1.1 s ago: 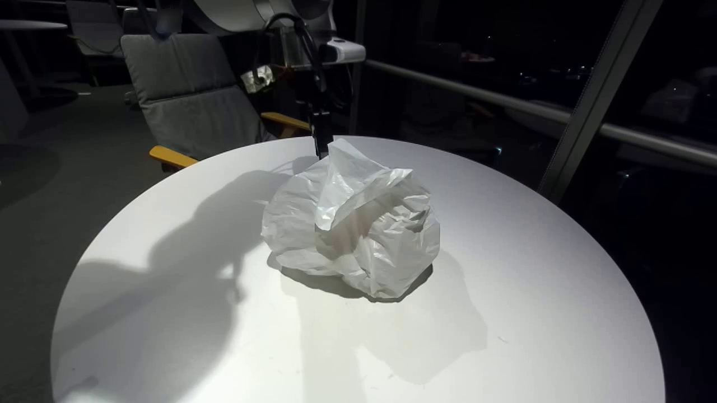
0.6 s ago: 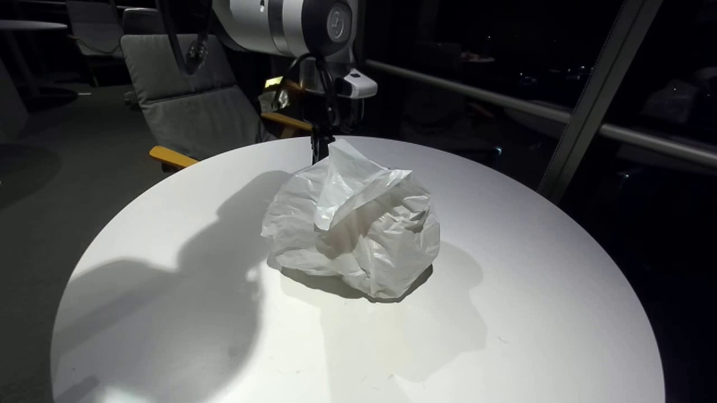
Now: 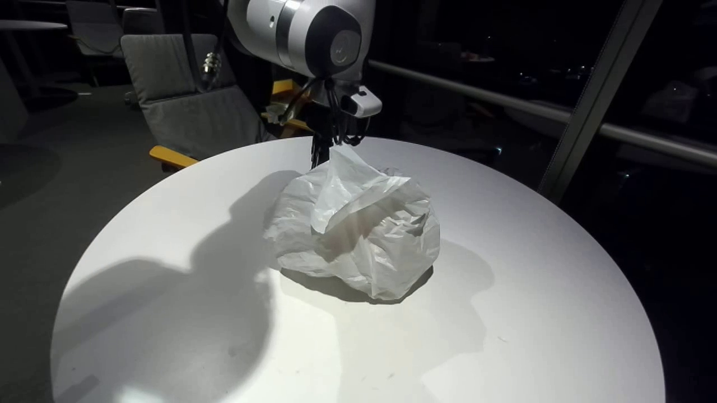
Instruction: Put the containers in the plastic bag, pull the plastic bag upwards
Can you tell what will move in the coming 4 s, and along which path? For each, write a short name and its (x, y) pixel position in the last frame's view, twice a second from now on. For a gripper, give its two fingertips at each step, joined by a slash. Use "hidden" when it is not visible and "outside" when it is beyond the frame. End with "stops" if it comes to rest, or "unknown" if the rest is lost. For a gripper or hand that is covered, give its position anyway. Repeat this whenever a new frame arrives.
gripper: (317, 191)/(316, 180) (325, 182)/(325, 180) (339, 167)/(339, 164) (351, 116)/(352, 112) (370, 98)/(372, 93) (383, 82)/(384, 78) (353, 28)/(353, 23) outside outside

